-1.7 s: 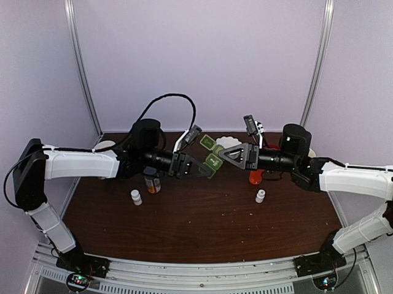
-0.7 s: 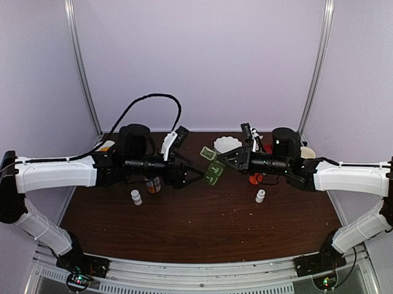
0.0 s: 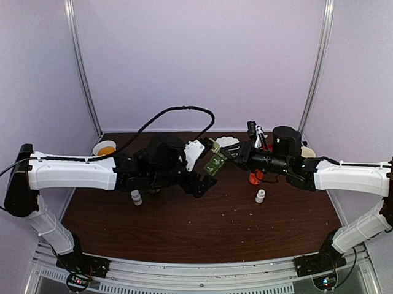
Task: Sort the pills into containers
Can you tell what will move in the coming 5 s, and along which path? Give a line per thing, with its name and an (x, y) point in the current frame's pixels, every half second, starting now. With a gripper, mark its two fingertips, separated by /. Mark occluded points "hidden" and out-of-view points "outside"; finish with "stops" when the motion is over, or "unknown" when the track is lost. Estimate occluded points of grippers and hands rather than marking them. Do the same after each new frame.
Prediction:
green pill organizer: (215, 161) (215, 161) (213, 157) (215, 148) (217, 143) (217, 143) (217, 145) (217, 147) (216, 148) (216, 150) (213, 155)
robot's left gripper: (197, 163)/(216, 181) (206, 165)/(218, 176) (211, 170)/(218, 176) (218, 161)/(220, 162) (220, 157)/(219, 158) (220, 158)/(220, 159) (220, 160)/(220, 161) (220, 160)/(220, 160) (220, 161)/(220, 162) (216, 166)/(218, 167) (211, 168)/(216, 171)
robot's right gripper: (221, 151)/(224, 154) (220, 152)/(222, 154) (220, 151)/(227, 160) (226, 152)/(229, 155) (223, 146)/(222, 148) (221, 146)/(219, 148) (220, 146)/(218, 146) (219, 146)/(218, 147) (219, 146)/(218, 147) (218, 149)/(221, 151) (216, 151)/(225, 154)

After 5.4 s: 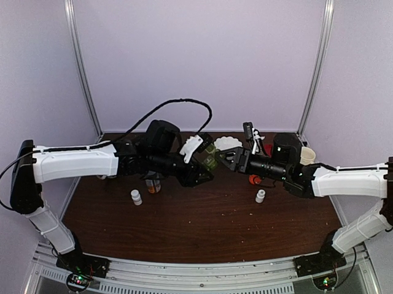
green pill organizer: (211, 159) (207, 161) (206, 161) (206, 160) (203, 162) (202, 164) (203, 165) (204, 169) (200, 182) (199, 189) (201, 192)
robot's left gripper: (206, 171)/(212, 177) (200, 169)/(209, 180) (198, 166)/(213, 181) (196, 164)/(209, 173) (186, 155)/(198, 160) (187, 154)/(197, 155) (195, 159)/(196, 159) (199, 160)/(199, 161) (195, 177)/(195, 178) (196, 181)/(197, 182) (199, 184)/(199, 185)
robot's right gripper: (216, 154)/(222, 157) (215, 159)/(218, 161) (214, 158)/(217, 160) (215, 158)/(217, 160) (214, 160)/(216, 162) (212, 161)/(214, 163) (212, 161)/(214, 163) (211, 169)/(220, 169) (211, 179)/(217, 173) (204, 183)/(208, 174) (201, 186)/(203, 183)

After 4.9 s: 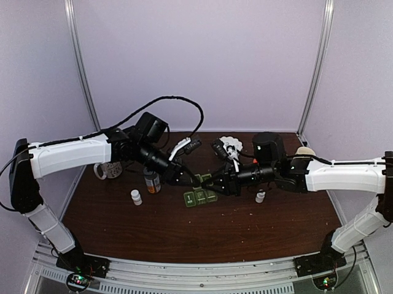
green pill organizer: (201, 192) (200, 193) (199, 191) (204, 181) (210, 157) (213, 143) (209, 142) (208, 145) (208, 153) (206, 173) (205, 189)
robot's left gripper: (199, 184)/(199, 185) (198, 183)/(199, 186) (192, 174)/(198, 185) (181, 175)/(187, 199) (175, 148)/(186, 172) (191, 135)/(192, 160) (194, 136)/(193, 156) (195, 141)/(195, 153) (195, 146)/(197, 155) (195, 165)/(197, 172) (196, 180)/(196, 186)
robot's right gripper: (202, 186)/(203, 182) (200, 187)/(201, 187) (201, 184)/(201, 184) (207, 175)/(207, 175) (215, 153)/(215, 153) (220, 138)/(219, 138) (215, 136)/(215, 136) (213, 139)/(210, 140) (209, 156)/(213, 152) (213, 172)/(225, 161) (208, 183)/(215, 169)

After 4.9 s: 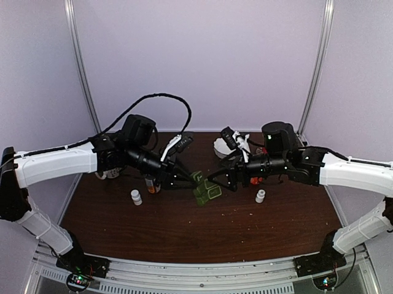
green pill organizer: (205, 189) (205, 190) (205, 190) (205, 190) (203, 187) (200, 183) (199, 182) stops
robot's left gripper: (196, 179)/(196, 185) (196, 182)/(195, 188) (197, 182)/(197, 188) (197, 180)/(197, 186) (191, 170)/(190, 183) (187, 162)/(182, 175) (194, 165)/(187, 171) (193, 166)/(187, 170) (194, 169)/(189, 173) (194, 169)/(191, 174) (195, 168)/(194, 172)
robot's right gripper: (208, 179)/(217, 165) (207, 189)/(209, 180) (204, 191)/(205, 186) (202, 188)/(202, 187) (199, 184)/(199, 183) (198, 182)/(198, 181) (196, 180)/(196, 179) (196, 181)/(196, 180) stops

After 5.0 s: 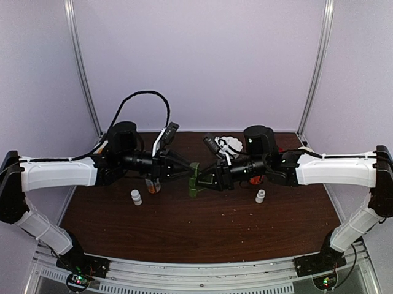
robot's left gripper: (195, 168)/(194, 172) (194, 166)/(194, 170) (196, 163)/(195, 166) (196, 161)/(194, 164) (195, 160)/(193, 162) (196, 162)/(194, 166) (196, 163)/(193, 166) (196, 163)/(194, 166) (196, 165)/(195, 168) (194, 164)/(190, 171) (193, 162)/(189, 168)
robot's right gripper: (193, 183)/(195, 178) (201, 175)/(206, 165) (198, 179)/(204, 168) (199, 175)/(201, 170) (201, 171)/(203, 167) (203, 172)/(206, 166) (202, 175)/(203, 171) (199, 177)/(200, 174) (197, 177)/(197, 176) (196, 172)/(196, 171) (196, 171)/(196, 170)

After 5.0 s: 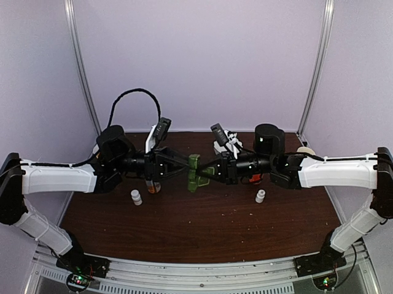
robot's right gripper: (196, 170)/(196, 170) (196, 173)/(196, 172) (197, 175)/(197, 174) (197, 175)/(197, 174) (197, 175)/(198, 174) (198, 176)/(198, 175) (197, 175)/(198, 175) (197, 176)/(197, 175) (197, 177)/(197, 176) (196, 179)/(199, 175) (198, 180)/(202, 170)

